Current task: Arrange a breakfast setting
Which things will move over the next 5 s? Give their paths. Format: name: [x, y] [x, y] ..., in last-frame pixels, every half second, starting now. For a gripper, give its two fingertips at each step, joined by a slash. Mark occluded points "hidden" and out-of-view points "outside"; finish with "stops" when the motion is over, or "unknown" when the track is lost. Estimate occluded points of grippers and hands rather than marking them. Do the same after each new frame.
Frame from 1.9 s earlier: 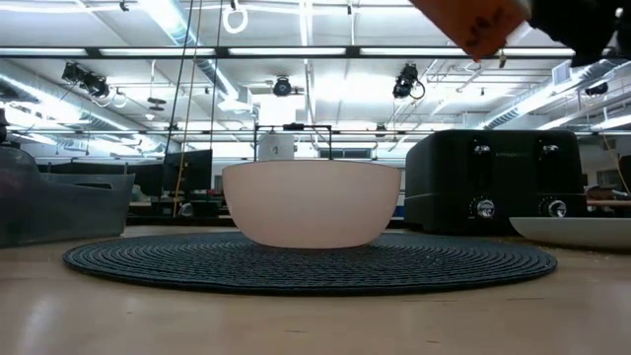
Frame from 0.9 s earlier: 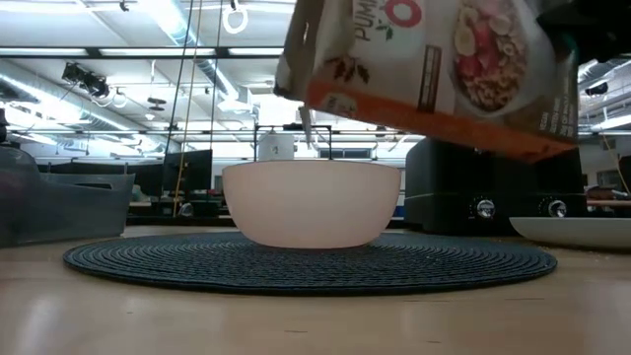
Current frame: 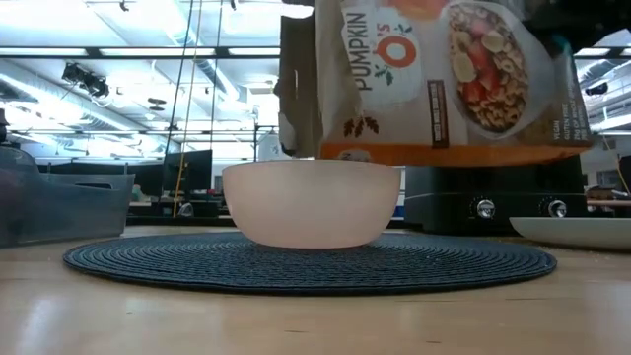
Pumpkin O's cereal box: [438, 71] [434, 71] [427, 67] [426, 65] [427, 64] [426, 63] [422, 63] [420, 65] [418, 55] [415, 45] [416, 49]
robot's left gripper: outside outside outside outside [228, 0]/outside [228, 49]/[235, 17] [226, 80]/[234, 51] stops
robot's right gripper: [523, 25]/[492, 59] [516, 21]/[486, 57] [513, 20]/[484, 56] [510, 9]/[482, 45] [511, 6]/[483, 43] [514, 4]/[483, 43] [506, 1]/[476, 38] [505, 2]/[475, 38] outside/[474, 23] outside/[475, 20] outside/[477, 16]

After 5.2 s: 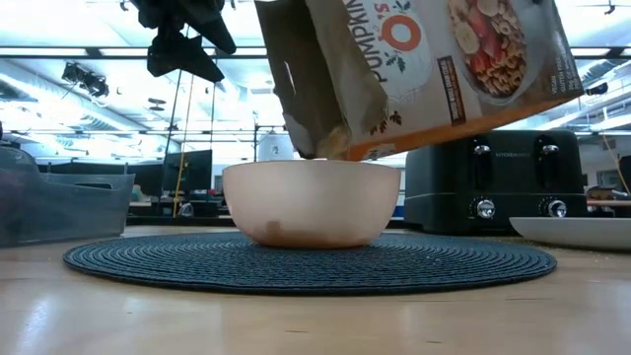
Pumpkin O's cereal box: [418, 53] [418, 53] [425, 52] [423, 51] [418, 47] [426, 47] [437, 41] [449, 30] hidden hidden hidden
robot's left gripper: [225, 81]/[235, 52] [225, 81]/[235, 52] [225, 81]/[235, 51] [237, 67]/[247, 34] [230, 22]/outside outside outside outside outside outside outside
robot's right gripper: outside/[476, 16] outside/[475, 16] outside/[476, 6] outside/[479, 16] outside/[478, 7] outside/[486, 22] outside/[497, 28] outside outside outside outside

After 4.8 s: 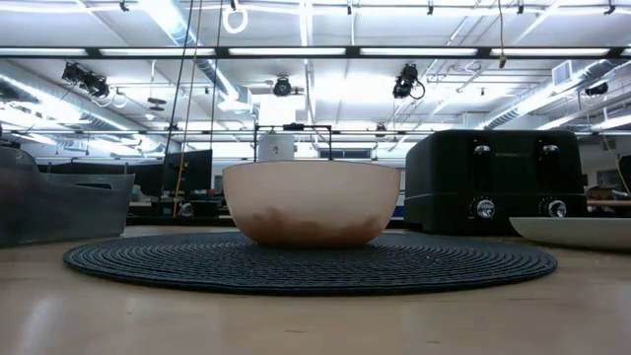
Pumpkin O's cereal box: hidden hidden hidden hidden hidden [325, 18] [277, 57] [216, 106] [166, 145] [158, 144] [159, 144]
robot's left gripper: outside outside outside outside outside outside outside [196, 73]/[196, 73] [169, 102]/[169, 102] [164, 103]/[166, 104] [172, 75]/[184, 75]

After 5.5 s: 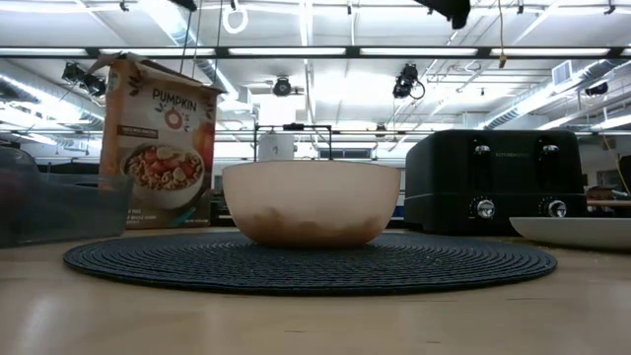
white plate: [588, 233] [588, 233] [588, 233] [591, 218] [594, 202] [542, 125] [406, 11] [356, 7] [338, 7] [309, 5] [232, 8]
robot's left gripper: [197, 11]/outside outside outside outside outside outside outside outside outside outside outside
robot's right gripper: outside outside/[397, 27] [579, 85]/[565, 113] outside outside [599, 29]/[600, 31] outside outside outside outside outside

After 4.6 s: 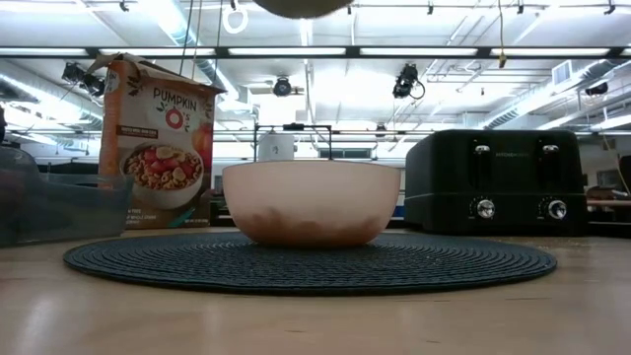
white plate: [303, 4] [214, 9] [142, 19] [113, 30] hidden [89, 30] [116, 82] [133, 122] [133, 143] [133, 164] [118, 194]
robot's left gripper: outside outside outside outside outside outside [58, 92]/[38, 101] [160, 138]/[152, 147] [150, 174]/[142, 184] [168, 185]/[153, 209] [140, 180]/[88, 235]

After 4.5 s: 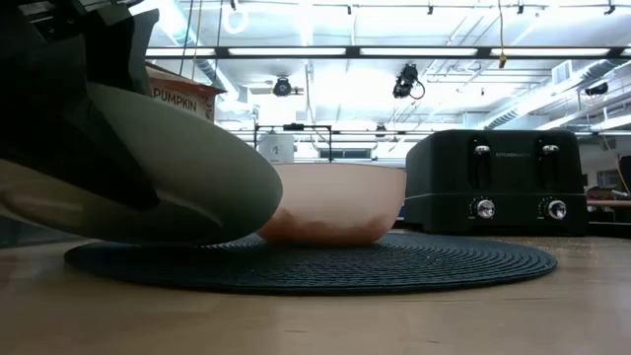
white plate: [133, 164] [118, 194] [103, 224] [94, 242] stops
slice of toast: hidden hidden hidden hidden hidden hidden hidden hidden hidden [429, 88] [371, 12]
robot's left gripper: [168, 185]/[153, 209] [140, 180]/[88, 235] [90, 160]/outside [71, 13]/outside [174, 35]/[134, 39] [222, 46]/[230, 47] outside outside outside outside outside
robot's right gripper: outside outside outside outside outside/[468, 7] [462, 101]/[487, 104] [456, 139]/[479, 139] [448, 150]/[464, 151] [451, 143]/[460, 143] [425, 76]/[432, 79] outside

